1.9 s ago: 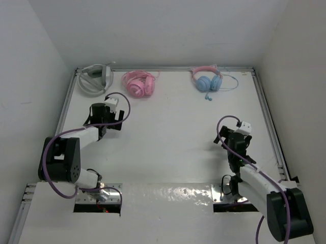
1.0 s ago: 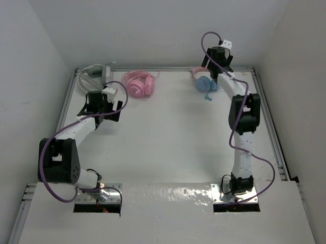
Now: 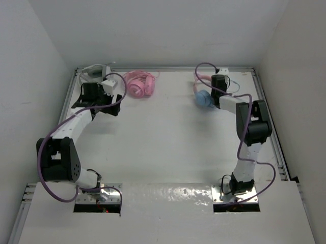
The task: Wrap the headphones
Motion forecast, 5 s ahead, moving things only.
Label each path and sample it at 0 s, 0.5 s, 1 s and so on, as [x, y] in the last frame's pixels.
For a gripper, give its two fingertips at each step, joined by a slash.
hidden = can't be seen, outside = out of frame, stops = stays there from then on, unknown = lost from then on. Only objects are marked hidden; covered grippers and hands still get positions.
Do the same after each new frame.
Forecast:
blue and pink cat-ear headphones: [208, 92] [186, 113] [171, 124] [165, 126] [160, 125] [156, 122] [155, 120] [155, 122] [156, 123] [158, 121] [160, 121]
robot's left gripper: [105, 104]/[120, 109] [137, 95]/[148, 106] [151, 108]/[161, 118] [154, 116]/[155, 117] [151, 113]/[152, 114] [149, 107]/[150, 108] [148, 101]/[149, 103] [148, 106]/[149, 108] [149, 108]/[150, 110] [151, 107]/[152, 108] [152, 108]/[153, 109]
robot's right gripper: [219, 92]/[220, 92] [200, 106]/[200, 106] [183, 113]/[184, 113] [177, 112]/[179, 111] [184, 90]/[192, 85] [187, 124]/[198, 110] [184, 110]/[194, 97] [192, 100]/[192, 100] [204, 56]/[205, 56] [196, 53]/[196, 53] [181, 44]/[181, 44]

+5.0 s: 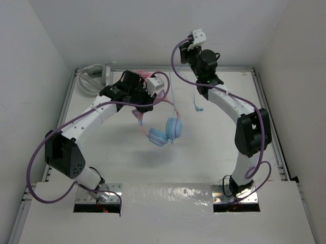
blue and pink cat-ear headphones: [160, 121] [162, 119] [167, 96] [151, 61] [136, 46] [128, 54] [131, 60] [132, 59] [153, 88] [156, 113] [159, 117]
robot's left gripper: [152, 108]/[153, 109] [155, 106]/[156, 108] [160, 79]/[161, 81] [139, 56]/[141, 57] [124, 52]/[126, 51] [112, 61]/[113, 61] [117, 71]/[119, 70] [117, 67]/[118, 66] [134, 80]/[135, 80] [145, 94]/[146, 95] [148, 95]/[149, 97]
robot's right gripper: [181, 44]/[181, 44] [183, 54]/[183, 54] [161, 89]/[167, 86] [161, 99]/[161, 99] [156, 117]/[157, 117] [144, 147]/[144, 146] [135, 145]/[135, 144] [133, 153]/[133, 152] [145, 126]/[145, 125] [193, 99]/[193, 99] [207, 91]/[208, 91]

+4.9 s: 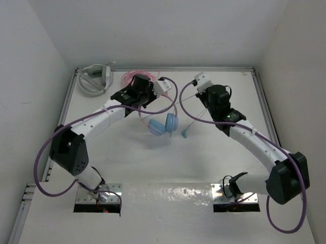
blue and pink cat-ear headphones: [159, 116] [158, 122] [165, 108] [169, 95] [167, 83] [163, 93] [159, 103] [157, 115] [165, 122] [155, 100] [147, 80]
robot's left gripper: [148, 96]/[149, 97] [150, 104]/[151, 106] [156, 87]/[157, 88] [158, 73]/[160, 74] [150, 70]/[151, 71] [130, 81]/[132, 80] [132, 89]/[133, 89] [143, 102]/[145, 103] [153, 107]/[154, 109] [146, 105]/[147, 105] [138, 80]/[139, 80]
robot's right gripper: [207, 91]/[208, 91] [196, 93]/[197, 93] [172, 106]/[176, 103] [166, 108]/[168, 107] [163, 121]/[163, 121] [136, 144]/[136, 144] [130, 141]/[130, 140] [160, 116]/[161, 115] [180, 103]/[180, 102] [162, 116]/[162, 115] [147, 143]/[147, 142]

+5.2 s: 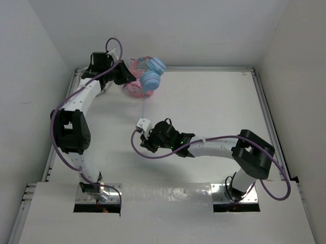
blue and pink cat-ear headphones: [146, 76] [150, 87] [154, 104] [164, 118] [165, 118] [161, 124] [163, 121] [164, 117] [165, 114] stops
pink headphones: [139, 84] [139, 84] [141, 84] [149, 94] stops
robot's left gripper: [135, 80]/[136, 79] [139, 91]/[140, 90] [144, 100]/[145, 101] [150, 106]/[152, 107] [152, 102]/[153, 104] [151, 105]/[152, 106] [155, 105]/[156, 106] [153, 102]/[154, 104] [150, 102]/[152, 103] stops
robot's right gripper: [140, 145]/[140, 144] [113, 138]/[113, 137] [129, 120]/[129, 120] [173, 98]/[174, 97] [183, 94]/[184, 94] [193, 86]/[193, 86] [189, 106]/[193, 103] [195, 95]/[203, 92] [170, 112]/[183, 104] [176, 109]/[181, 106] [176, 109]/[180, 107]

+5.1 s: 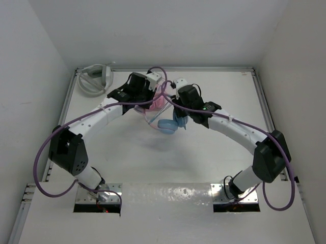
blue and pink cat-ear headphones: [167, 113] [172, 114] [183, 111] [187, 99] [184, 97] [188, 97] [190, 94] [183, 94] [185, 97] [184, 99] [178, 102]
robot's left gripper: [150, 101]/[152, 102] [154, 102]/[157, 104] [153, 93]/[166, 102] [150, 91]/[163, 100] [148, 90]/[161, 98] stops
robot's right gripper: [176, 110]/[181, 107] [180, 111]/[185, 108] [192, 109]/[198, 108] [194, 94]/[199, 94] [188, 94]/[192, 94] [198, 96]/[202, 97] [202, 95]/[207, 96] [189, 92]/[193, 91] [193, 99]/[197, 100] [189, 97]/[194, 97] [184, 100]/[188, 100]

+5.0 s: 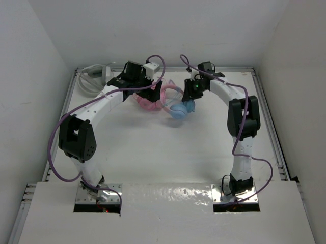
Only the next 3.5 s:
blue and pink cat-ear headphones: [178, 102] [181, 102] [190, 102] [194, 99] stops
robot's left gripper: [147, 90]/[160, 98] [147, 90]/[160, 98] [147, 90]/[160, 98] [147, 90]/[160, 98] [146, 90]/[159, 98] [120, 86]/[136, 92] [100, 110]/[117, 114] [99, 108]/[116, 112]
robot's right gripper: [184, 100]/[188, 100] [188, 101]/[192, 101] [198, 102]/[202, 103] [203, 98]/[212, 98] [202, 93]/[218, 93] [232, 98]/[246, 107] [236, 122]/[249, 134] [235, 121]/[248, 133]

